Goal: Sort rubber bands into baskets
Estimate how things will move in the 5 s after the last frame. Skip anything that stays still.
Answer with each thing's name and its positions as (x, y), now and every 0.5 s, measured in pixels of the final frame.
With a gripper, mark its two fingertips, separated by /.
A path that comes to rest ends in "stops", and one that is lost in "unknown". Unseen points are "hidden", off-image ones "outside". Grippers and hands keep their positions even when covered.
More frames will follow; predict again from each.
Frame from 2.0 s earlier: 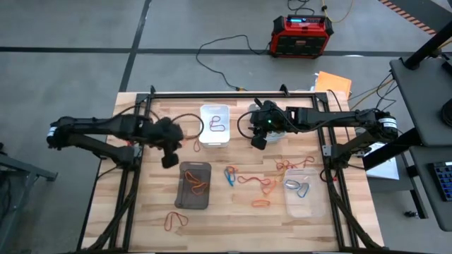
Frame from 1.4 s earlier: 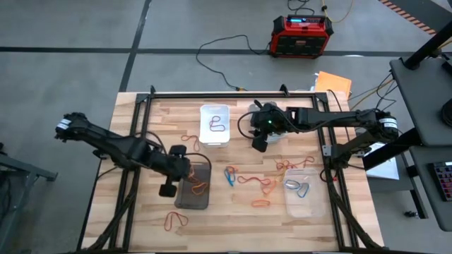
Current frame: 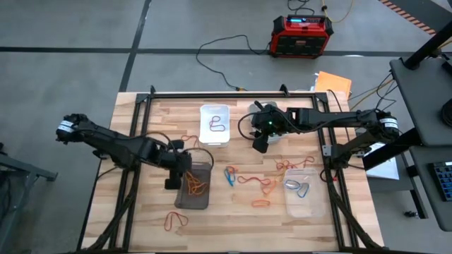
red rubber band: (192, 141) (192, 141) (192, 141) (192, 141) (192, 141) (192, 141) (192, 141) (192, 141) (192, 140) (190, 136) (185, 128)
robot's left gripper: (186, 165)/(186, 171) (186, 136)/(186, 141) (184, 133)/(184, 138) (186, 134)/(188, 139) (185, 139)/(185, 144) (186, 134)/(187, 138) (187, 136)/(188, 140) (187, 140)/(187, 140) (186, 135)/(186, 135) (186, 126)/(186, 126) (191, 110)/(191, 110)

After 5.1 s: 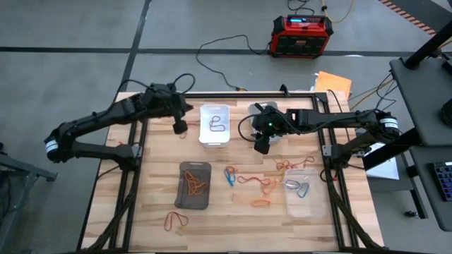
red rubber band: (184, 126) (187, 125) (191, 125) (193, 124) (193, 125) (193, 125) hidden hidden (208, 118) (214, 121) (215, 123)
robot's left gripper: (193, 108)/(193, 108) (187, 117)/(187, 117) (181, 122)/(184, 126) (184, 125)/(188, 130) (185, 129)/(187, 132) (183, 128)/(183, 128) (182, 117)/(182, 117) (195, 105)/(195, 105) (206, 111)/(206, 111) (211, 114)/(211, 114) (211, 111)/(212, 114)

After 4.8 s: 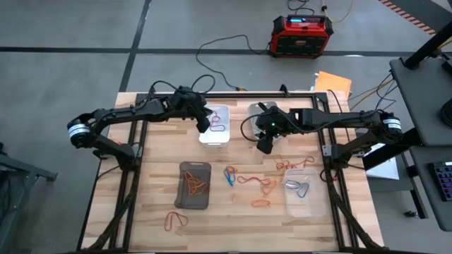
robot's left gripper: (212, 112)/(212, 112) (211, 110)/(213, 115) (205, 124)/(206, 130) (197, 136)/(198, 142) (196, 137)/(197, 143) (196, 140)/(197, 146) stops
robot's right gripper: (255, 135)/(257, 129) (255, 135)/(257, 129) (247, 148)/(249, 142) (241, 167)/(243, 161) (232, 181)/(233, 176) (233, 184)/(233, 178) (234, 183)/(234, 176) (233, 182)/(233, 179) (230, 179)/(230, 179) (231, 177)/(231, 177) (238, 174)/(238, 174)

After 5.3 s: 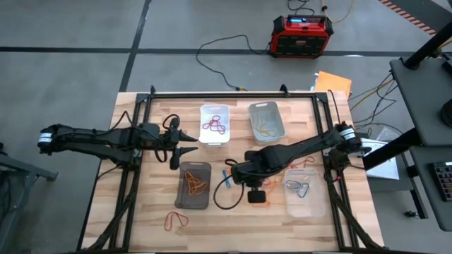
robot's right gripper: (249, 183)/(249, 183) (271, 186)/(271, 186) (296, 181)/(296, 181) (310, 182)/(310, 182) (309, 182)/(310, 181) (308, 183)/(311, 180) (300, 185)/(304, 181) (277, 172)/(279, 167) (264, 174)/(266, 166) (256, 179)/(257, 172) (252, 182)/(252, 177)

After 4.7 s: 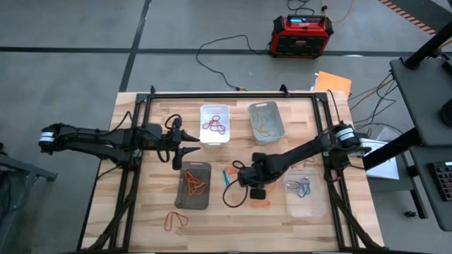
red rubber band: (254, 181) hidden hidden (239, 181) (213, 171) (212, 143) (211, 118) (212, 120) (211, 125) stops
robot's left gripper: (200, 141)/(200, 147) (200, 141)/(200, 147) (200, 141)/(200, 148) (200, 141)/(200, 147) (189, 139)/(189, 146) (183, 138)/(182, 145) (184, 139)/(184, 146) (186, 139)/(185, 146) (186, 139)/(186, 146) (188, 141)/(187, 148) (192, 143)/(192, 149)
robot's right gripper: (253, 182)/(253, 176) (252, 181)/(252, 178) (251, 180)/(251, 180) (242, 174)/(242, 174) (217, 162)/(217, 162) (210, 127)/(210, 127) (215, 106)/(215, 106) (214, 109)/(214, 109) (211, 111)/(212, 108) (223, 125)/(225, 119) (249, 143)/(252, 139)

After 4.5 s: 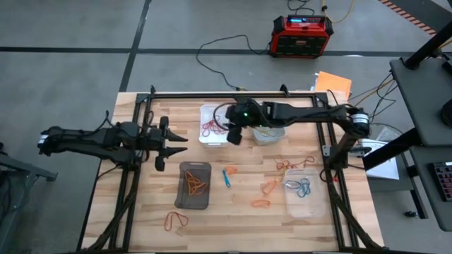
robot's right gripper: (223, 125)/(225, 119) (249, 143)/(252, 139) (260, 157)/(264, 152) (273, 161)/(278, 156) (276, 163)/(282, 157) (276, 163)/(281, 158) (276, 160)/(277, 160) (262, 153)/(262, 153) (267, 153)/(267, 153) (272, 165)/(276, 161) (272, 166)/(280, 158)

